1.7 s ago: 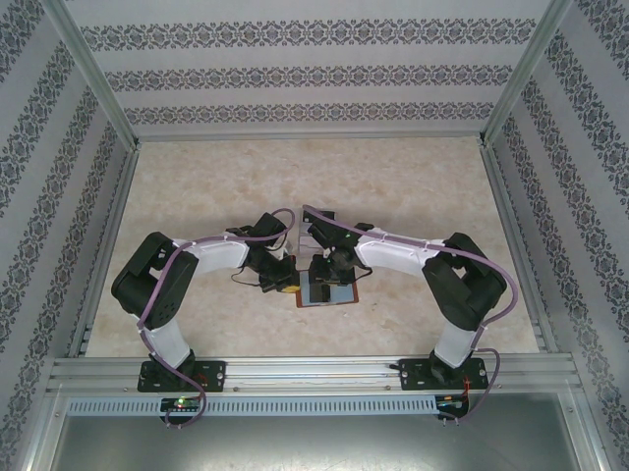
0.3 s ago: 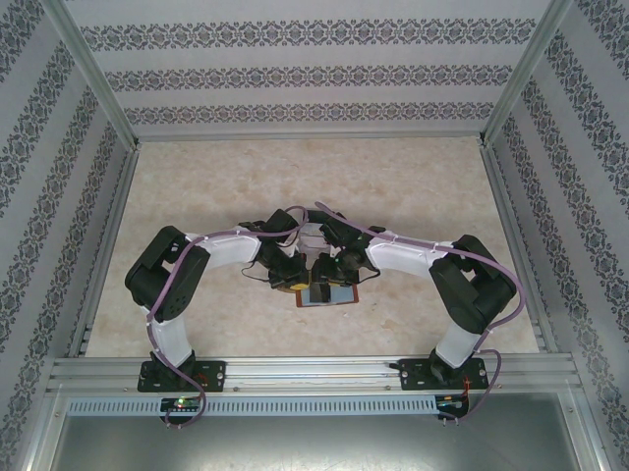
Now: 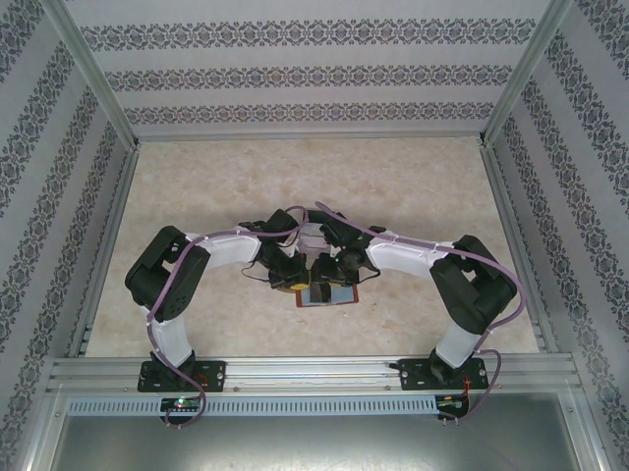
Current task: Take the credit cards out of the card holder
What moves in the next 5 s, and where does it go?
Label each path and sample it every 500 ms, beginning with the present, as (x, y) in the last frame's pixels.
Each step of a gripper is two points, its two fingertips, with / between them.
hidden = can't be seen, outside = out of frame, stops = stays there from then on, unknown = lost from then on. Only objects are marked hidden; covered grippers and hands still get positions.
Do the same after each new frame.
black credit card: (319, 288) (319, 288) (319, 288) (318, 287) (321, 286) (327, 286) (333, 286) (332, 287) (330, 288) (334, 282) (335, 268)
robot's right gripper: (317, 280)/(331, 282) (318, 281)/(332, 283) (315, 281)/(328, 283) (320, 278)/(324, 279) (326, 278)/(326, 278) (336, 276)/(336, 276) (339, 275)/(339, 275) (333, 278)/(336, 278) (329, 285)/(331, 285) (334, 278)/(335, 278) (341, 275)/(341, 275)

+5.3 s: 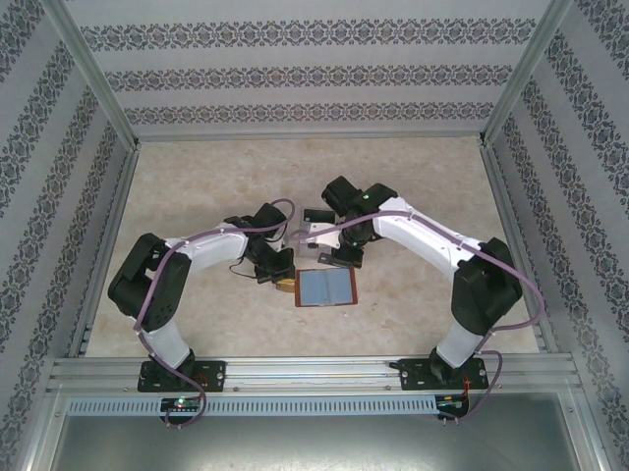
black credit card: (334, 260) (326, 227) (319, 214) stops
robot's left gripper: (292, 280)/(292, 280) (283, 286)/(283, 286) (282, 287)/(282, 287) (282, 286)/(282, 286) (282, 286)/(282, 286) (280, 286)/(281, 285) (265, 277)/(276, 274) (238, 265)/(270, 259) (193, 251)/(227, 244) (168, 234)/(202, 225) (172, 227)/(205, 221)
robot's right gripper: (339, 261)/(339, 261) (331, 224)/(331, 224) (319, 208)/(319, 208) (322, 216)/(322, 216) (325, 216)/(325, 213) (331, 202)/(333, 194) (346, 220)/(356, 198) (360, 242)/(382, 217) (390, 244)/(421, 232) (404, 215)/(438, 212) (405, 215)/(438, 214)

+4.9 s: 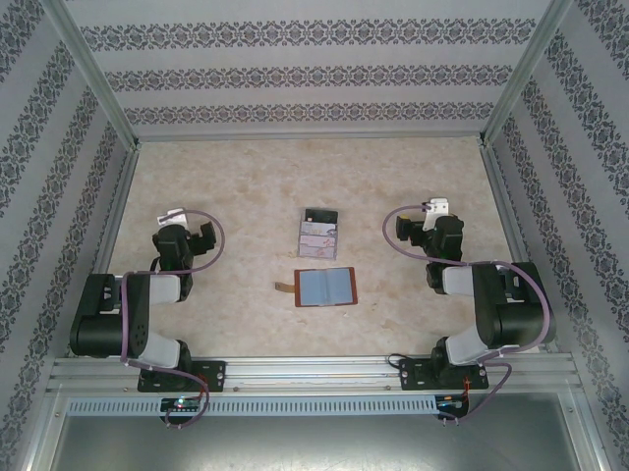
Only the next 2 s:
robot's left gripper: (170, 231)/(203, 224) (179, 224)/(212, 221) (185, 215)/(218, 215) stops

